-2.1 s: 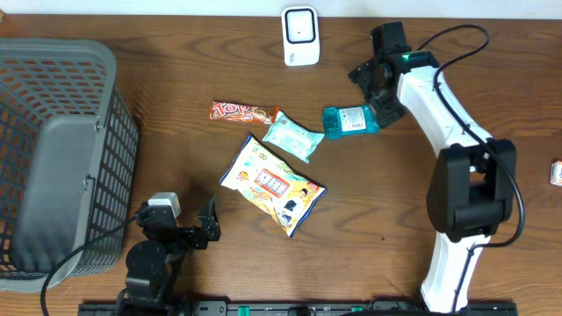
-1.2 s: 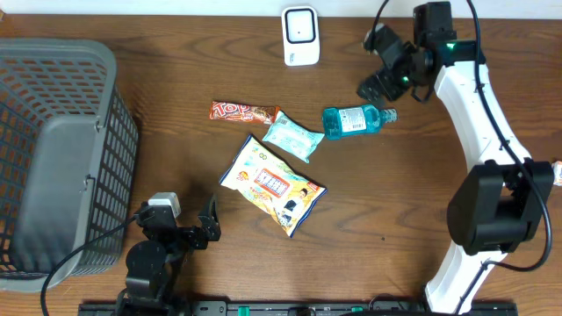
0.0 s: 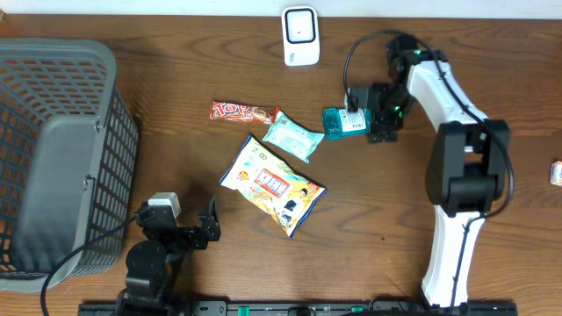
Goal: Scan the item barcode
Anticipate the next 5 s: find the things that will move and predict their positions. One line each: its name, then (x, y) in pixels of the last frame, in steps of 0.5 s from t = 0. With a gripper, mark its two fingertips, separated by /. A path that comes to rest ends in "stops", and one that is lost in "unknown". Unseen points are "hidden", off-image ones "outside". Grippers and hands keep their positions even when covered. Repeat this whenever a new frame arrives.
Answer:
teal mouthwash bottle: (356, 120) (355, 121) (347, 117) (343, 105) (332, 103) (328, 102) (327, 110) hidden (333, 108) (328, 128) (328, 127)
robot's right gripper: (371, 141)/(374, 108) (372, 135)/(374, 117) (360, 133)/(363, 114) (359, 109)/(368, 90) (350, 102)/(362, 85) (329, 98)/(345, 78) (319, 117)/(337, 91) (332, 101)/(337, 92) (325, 117)/(331, 108) (315, 140)/(326, 124) (315, 132)/(338, 107)

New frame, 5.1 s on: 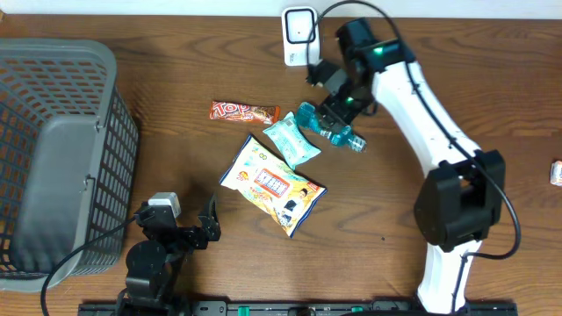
teal mouthwash bottle: (328, 126) (328, 126) (327, 123) (327, 114) (320, 81) (276, 51) (248, 42) (232, 46) (257, 84) (273, 65) (290, 45)
robot's right gripper: (321, 126)/(343, 104) (329, 144)/(349, 125) (335, 144)/(341, 137) (332, 138)/(338, 131) (330, 93)/(338, 84) (305, 55)/(311, 46) (275, 27)/(277, 19) (257, 33)/(255, 25) (282, 89)/(284, 78) (307, 66)/(316, 59) (289, 59)/(294, 58)

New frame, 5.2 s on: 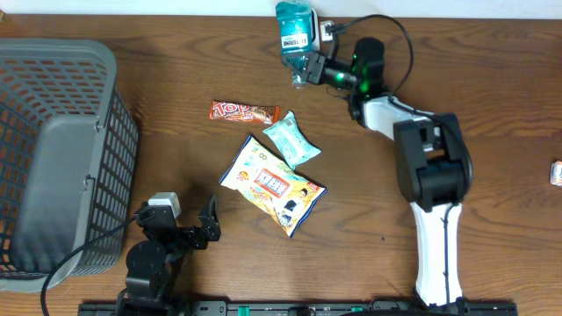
teal mouthwash bottle: (296, 38) (295, 30) (297, 30) (364, 33) (461, 70) (549, 137) (551, 159) stops
robot's right gripper: (284, 57)/(288, 57) (283, 42)/(286, 44) (283, 46)/(287, 47) (312, 44)/(315, 47) (458, 81)/(469, 86) (548, 143)/(560, 149) (557, 125)/outside (485, 55)/(526, 80) (321, 112)/(359, 111) (295, 131)/(331, 138) (276, 139)/(310, 153)

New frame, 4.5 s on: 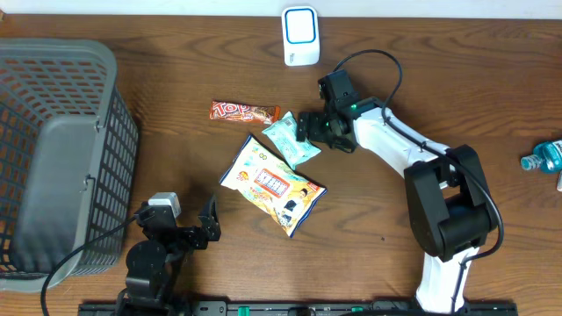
light teal wipes packet: (292, 140) (299, 146) (307, 152) (315, 157) (310, 163) (306, 159) (312, 150) (310, 140) (306, 129) (306, 99) (306, 117)
robot's right gripper: (295, 131)/(331, 138) (276, 139)/(310, 153) (297, 151)/(298, 151) (317, 161)/(317, 162) (312, 170)/(312, 170) (308, 163)/(308, 163) (322, 161)/(322, 161) (315, 142)/(315, 142) (314, 127)/(315, 127) (316, 101)/(316, 100) (310, 129)/(310, 129)

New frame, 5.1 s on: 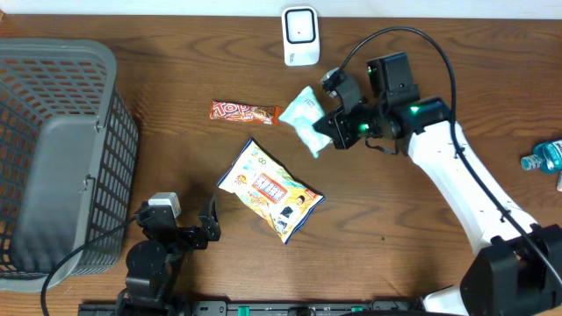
light teal wipes packet: (306, 120) hidden (349, 45) (334, 32) (326, 43) (319, 53) (318, 40) (322, 29) (287, 65) (243, 111) (268, 75)
robot's right gripper: (316, 126)/(316, 126) (369, 41)/(369, 41) (351, 50)/(351, 50) (340, 30)/(340, 30) (339, 30)/(339, 30) (326, 50)/(326, 50) (322, 34)/(322, 34) (325, 26)/(325, 26) (281, 88)/(281, 88) (250, 118)/(250, 118) (272, 82)/(272, 82)

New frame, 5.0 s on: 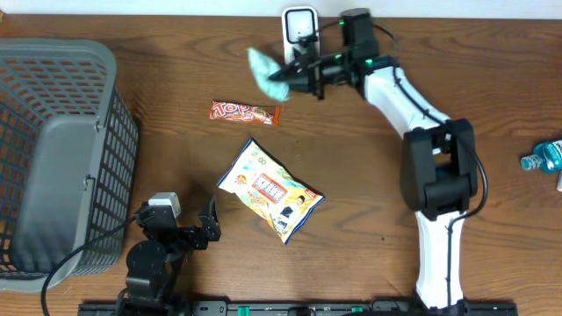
light teal wipes packet: (268, 75) (299, 51) (302, 25) (301, 68) (316, 97) (325, 111) hidden hidden (325, 118) (296, 121) (296, 121)
robot's right gripper: (272, 82)/(272, 82) (301, 56)/(301, 56) (301, 32)/(301, 32) (278, 79)/(278, 79) (319, 97)/(325, 99) (313, 100)/(338, 103) (299, 113)/(321, 108) (321, 112)/(336, 106) (325, 116)/(325, 116) (304, 111)/(307, 110) (291, 135)/(306, 120)

